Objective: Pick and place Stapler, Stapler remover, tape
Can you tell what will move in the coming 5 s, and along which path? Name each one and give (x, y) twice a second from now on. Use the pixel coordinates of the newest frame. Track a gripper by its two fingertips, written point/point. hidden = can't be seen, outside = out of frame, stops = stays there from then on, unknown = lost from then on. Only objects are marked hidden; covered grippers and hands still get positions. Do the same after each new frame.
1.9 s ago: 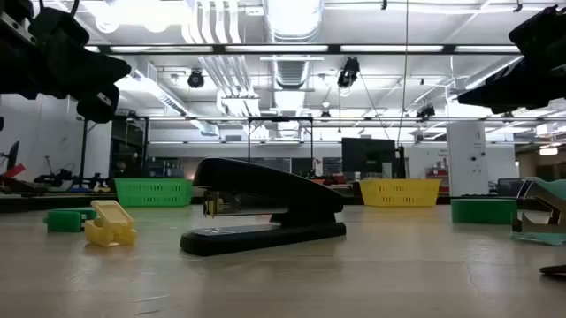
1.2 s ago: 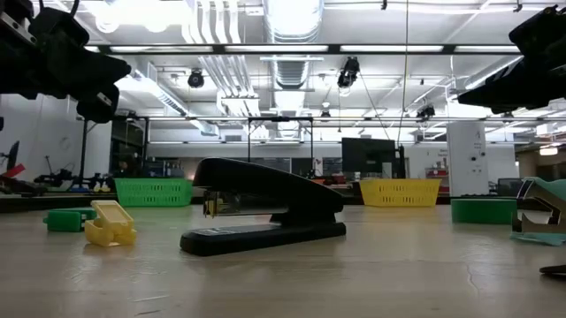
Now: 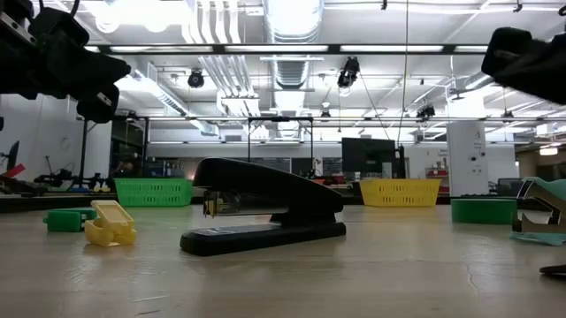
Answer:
green tape roll: (484, 211) (484, 211) (484, 211) (484, 211) (484, 211) (484, 211) (484, 211) (472, 200) (457, 186) (443, 172) (425, 160)
robot's right gripper: (499, 83)/(499, 83) (505, 7)/(504, 7) (459, 59)/(459, 59) (434, 111)/(433, 115) (460, 159)/(462, 162) (474, 188)/(476, 187) (483, 210)/(484, 207) (477, 202)/(477, 201) (451, 179)/(451, 179) (439, 169)/(441, 169) (432, 165)/(433, 165)

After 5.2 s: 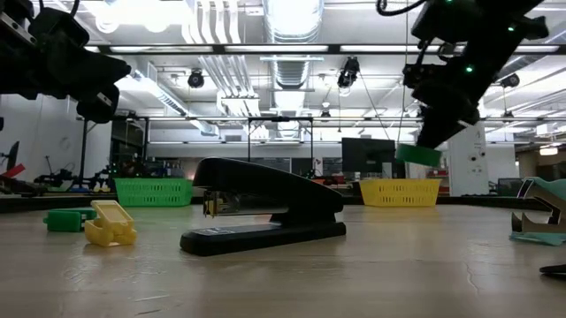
green tape roll: (418, 155) (406, 148) (412, 162) (419, 186) hidden hidden hidden hidden hidden hidden hidden
robot's right gripper: (418, 154)/(420, 154) (408, 148)/(411, 147) (411, 164)/(414, 164) (414, 189)/(417, 188) (414, 188)/(417, 188) (411, 181)/(420, 179) (400, 171)/(410, 170) (386, 148)/(393, 150) (425, 119)/(419, 129) outside/(555, 103) outside

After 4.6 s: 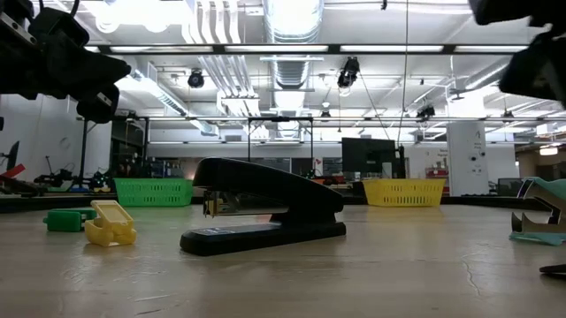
yellow tape roll: hidden hidden hidden hidden hidden hidden hidden (440, 86) (408, 114) (400, 149) (401, 171)
robot's right gripper: outside outside outside outside outside outside outside (422, 73)/(423, 75) (413, 111)/(415, 112) (410, 161)/(412, 162) (407, 172)/(410, 172)

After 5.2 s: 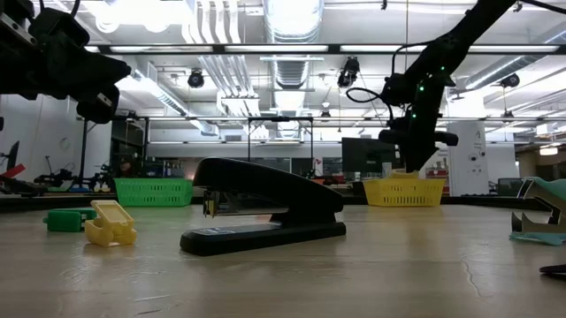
yellow tape roll: (403, 177) (410, 181) (411, 185) hidden hidden hidden hidden hidden hidden hidden hidden
robot's right gripper: (411, 175)/(413, 175) (415, 179)/(418, 178) (413, 180)/(419, 179) (416, 178)/(425, 177) (408, 166)/(419, 165) (386, 133)/(395, 135) (381, 115)/(384, 122) (450, 110)/(442, 125) (479, 116)/(465, 134) (514, 123)/(496, 146) (521, 160)/(503, 176)

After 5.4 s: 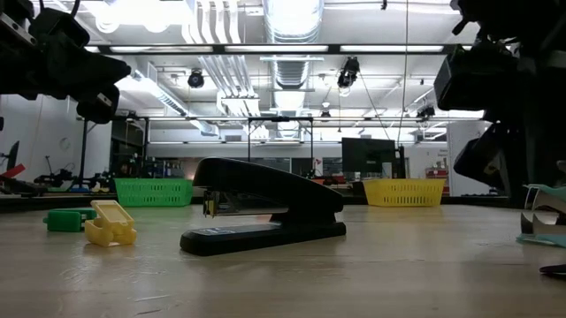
teal staple remover: (552, 216) (552, 216) (498, 198) (385, 161) (320, 148) (300, 158) (298, 165) hidden hidden hidden hidden
robot's right gripper: (537, 186)/(520, 199) (538, 192)/(536, 194) (484, 167)/(484, 167) (373, 143)/(373, 143) (317, 124)/(317, 124) (290, 148)/(290, 148) (301, 167)/(301, 167) (302, 176)/(302, 176) (304, 179)/(305, 179) (302, 157)/(306, 157) (313, 92)/(314, 98)

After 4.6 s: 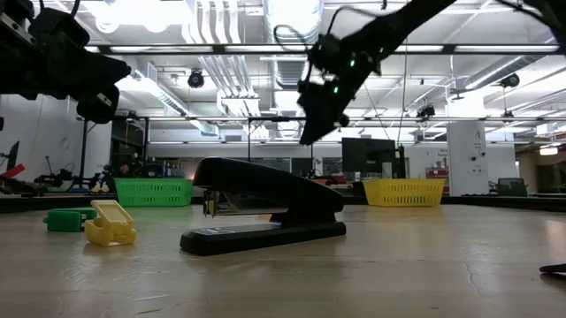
black staple remover: (561, 269) (561, 269) (561, 269) (561, 269) (561, 269) (561, 269) (551, 253) (542, 238) (513, 217) (405, 169) (316, 146)
robot's right gripper: (302, 143)/(306, 144) (317, 79)/(317, 86) (395, 37)/(383, 56) (480, 37)/(459, 63) (552, 135)/(524, 167) outside/(550, 170) outside/(563, 160) outside (490, 149)/(489, 149) (399, 126)/(399, 126) (315, 120)/(315, 120)

